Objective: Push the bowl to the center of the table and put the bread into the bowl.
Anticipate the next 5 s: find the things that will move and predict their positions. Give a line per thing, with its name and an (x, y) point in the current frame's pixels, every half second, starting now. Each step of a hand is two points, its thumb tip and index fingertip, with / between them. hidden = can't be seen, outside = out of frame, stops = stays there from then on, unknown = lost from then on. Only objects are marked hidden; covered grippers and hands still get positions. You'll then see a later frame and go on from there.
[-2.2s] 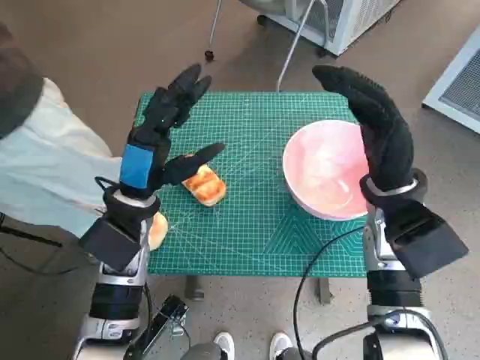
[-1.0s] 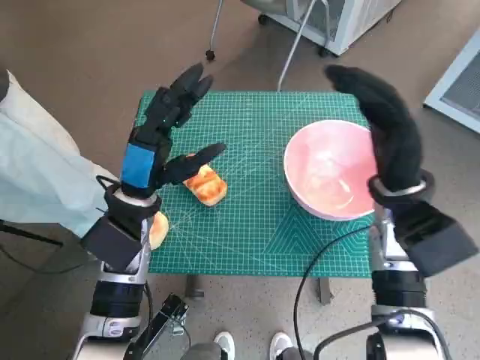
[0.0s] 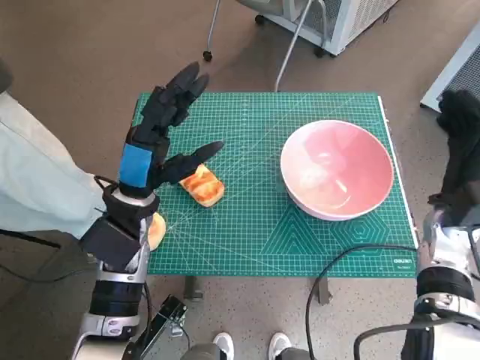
pink bowl: (339, 170) (335, 171) (331, 171) (306, 173) (287, 174) (281, 174) stops
left robot hand: (223, 143)/(208, 76) (215, 147)/(199, 80) (206, 151)/(190, 84) (198, 154)/(181, 88) (189, 158)/(171, 93) (181, 158)/(169, 95) (173, 157)/(173, 93) (174, 164)/(193, 110) (179, 175)/(217, 134) (175, 181)/(214, 145) (179, 186)/(215, 153)
right robot hand: (473, 120)/(444, 95) (446, 129)/(414, 116) (420, 137)/(385, 136) (393, 126)/(356, 126) (372, 117)/(336, 119) (382, 100)/(340, 96) (410, 76)/(354, 62) (416, 86)/(347, 58) (411, 115)/(329, 72) (421, 128)/(329, 75) (424, 134)/(328, 79)

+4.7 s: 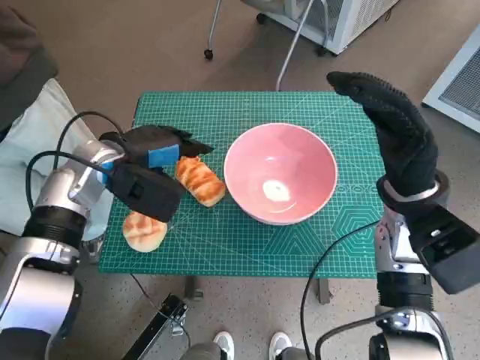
oblong striped bread roll: (201, 180) (201, 180) (203, 182) (189, 146) (175, 110) (169, 71) (258, 96) (276, 144) (279, 172) (279, 180) (281, 181)
left robot hand: (174, 183)/(212, 148) (182, 187)/(217, 155) (191, 197)/(228, 172) (176, 163)/(212, 134) (162, 129)/(197, 96) (153, 92)/(191, 55) (241, 113)/(283, 71) (260, 157)/(304, 124) (260, 175)/(306, 147) (230, 175)/(278, 139) (167, 190)/(212, 146)
right robot hand: (424, 131)/(328, 76) (425, 136)/(329, 82) (427, 139)/(331, 84) (428, 139)/(334, 85) (429, 140)/(336, 85) (431, 139)/(337, 84) (430, 138)/(335, 83) (434, 140)/(337, 83) (437, 142)/(338, 85) stops

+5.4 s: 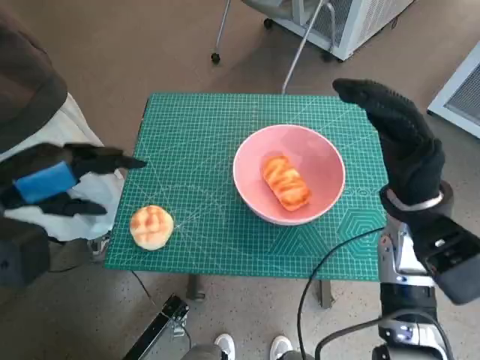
round bread bun: (146, 229) (146, 229) (146, 229) (147, 231) (146, 222) (147, 157) (161, 125) (245, 122) (270, 148) (259, 166) (257, 182)
left robot hand: (106, 211)/(145, 164) (108, 228)/(145, 179) (126, 245)/(166, 202) (144, 244)/(183, 211) (139, 229)/(173, 211) (143, 173)/(172, 145) (155, 141)/(187, 112) (235, 137)/(271, 112) (257, 160)/(299, 137) (253, 157)/(298, 128) (247, 142)/(299, 100)
right robot hand: (438, 141)/(335, 83) (435, 132)/(328, 81) (435, 128)/(324, 79) (442, 131)/(328, 81) (445, 135)/(331, 83) (449, 132)/(335, 79) (449, 133)/(337, 79) (443, 130)/(333, 79) (450, 129)/(336, 76) (459, 133)/(347, 76) (453, 127)/(347, 71)

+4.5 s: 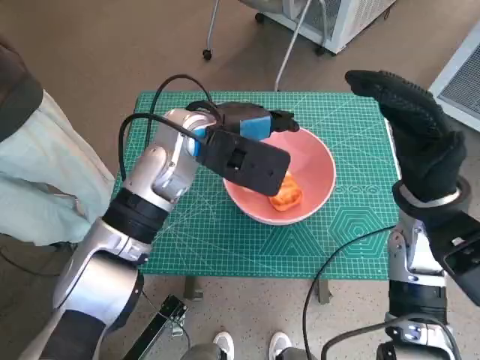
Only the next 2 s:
round bread bun: (259, 166) (257, 182) stops
left robot hand: (253, 157)/(298, 128) (247, 142)/(299, 100) (251, 106)/(235, 26) (243, 115)/(225, 39) (237, 122)/(217, 49)
right robot hand: (459, 133)/(347, 76) (453, 127)/(347, 71) (454, 103)/(355, 43) (443, 91)/(347, 34) (435, 81)/(341, 28)

